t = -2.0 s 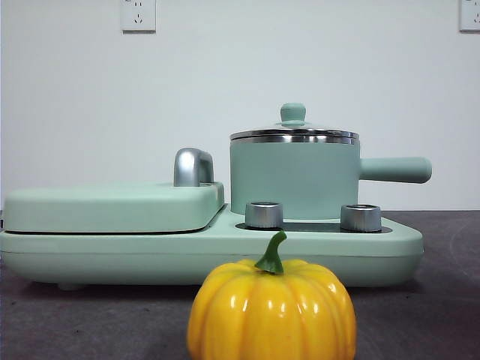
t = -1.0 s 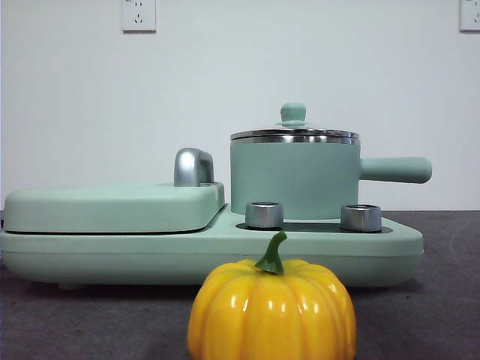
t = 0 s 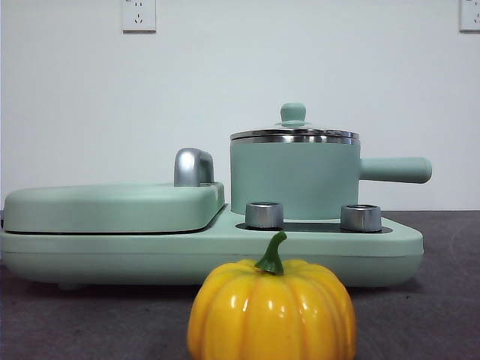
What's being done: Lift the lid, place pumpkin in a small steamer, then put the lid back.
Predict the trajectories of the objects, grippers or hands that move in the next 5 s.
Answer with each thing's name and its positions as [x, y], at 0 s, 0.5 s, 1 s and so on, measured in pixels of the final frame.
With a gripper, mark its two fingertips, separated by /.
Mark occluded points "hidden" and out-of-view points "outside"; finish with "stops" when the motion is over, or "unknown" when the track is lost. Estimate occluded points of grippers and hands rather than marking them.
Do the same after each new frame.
glass lid with green knob: [295, 128] [295, 128] [295, 128] [295, 128] [295, 128] [295, 128] [295, 128] [296, 127] [291, 105] [220, 42] [158, 42]
left gripper: outside outside [151, 17]/[193, 1] [224, 44]/[272, 8] [265, 106]/[315, 86] [279, 121]/[322, 111] [286, 122]/[318, 116] [290, 121]/[313, 119] [285, 95]/[308, 91] [216, 28]/[240, 22] [156, 28]/[179, 22]

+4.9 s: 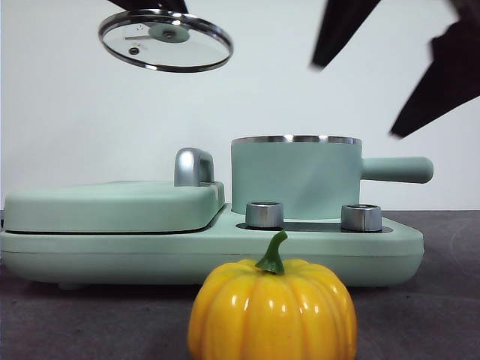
glass lid with green knob: [166, 40] [138, 47] [124, 49] [118, 49] [116, 49] [111, 51] stops
yellow-orange pumpkin: [271, 313] [271, 313] [271, 313] [274, 314] [258, 281] [248, 140] [272, 84] [290, 123] [295, 155] hidden hidden
left gripper: [164, 25]/[187, 20] [136, 33]/[159, 27] [123, 35]/[147, 30] [117, 36]/[141, 31] [116, 36]/[139, 31] [110, 37]/[133, 32] stops
right gripper: [317, 67]/[396, 136] [231, 172]/[334, 202] [211, 277]/[323, 265] [208, 344]/[321, 305] [191, 307]/[309, 273] [193, 145]/[297, 144] [235, 88]/[309, 94] [260, 128]/[319, 127] [268, 163]/[320, 160] [266, 178]/[318, 173] [267, 176]/[320, 175]

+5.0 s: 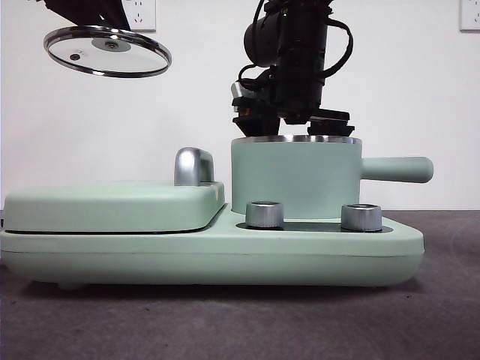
glass lid with green knob: [108, 51] [108, 51] [108, 51] [108, 51] [111, 51] [145, 44] [185, 34] [248, 39] [285, 92] [294, 118] [295, 126]
left gripper: [107, 38]/[131, 32] [107, 38]/[131, 32] [107, 38]/[131, 32] [107, 38]/[131, 32] [110, 37]/[134, 32] [143, 28]/[167, 22] [182, 16]/[206, 9] [242, 22]/[267, 15] [279, 79]/[304, 74] [288, 109]/[313, 106] [289, 121]/[313, 119]
right gripper: [267, 176]/[319, 175] [268, 182]/[320, 180] [263, 182]/[324, 182] [261, 154]/[318, 157] [267, 68]/[322, 79] outside outside outside outside outside outside

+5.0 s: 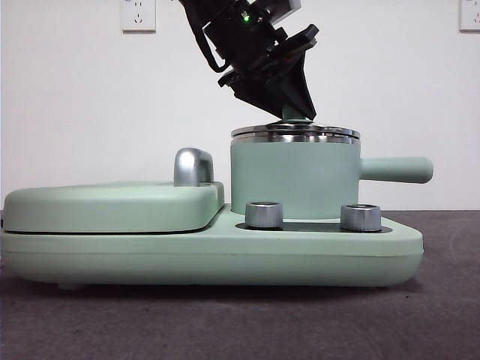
left gripper: [289, 121]/[313, 119] [289, 122]/[312, 121] [283, 125]/[318, 123] [262, 87]/[305, 75] [237, 29]/[280, 0] outside outside outside outside outside outside

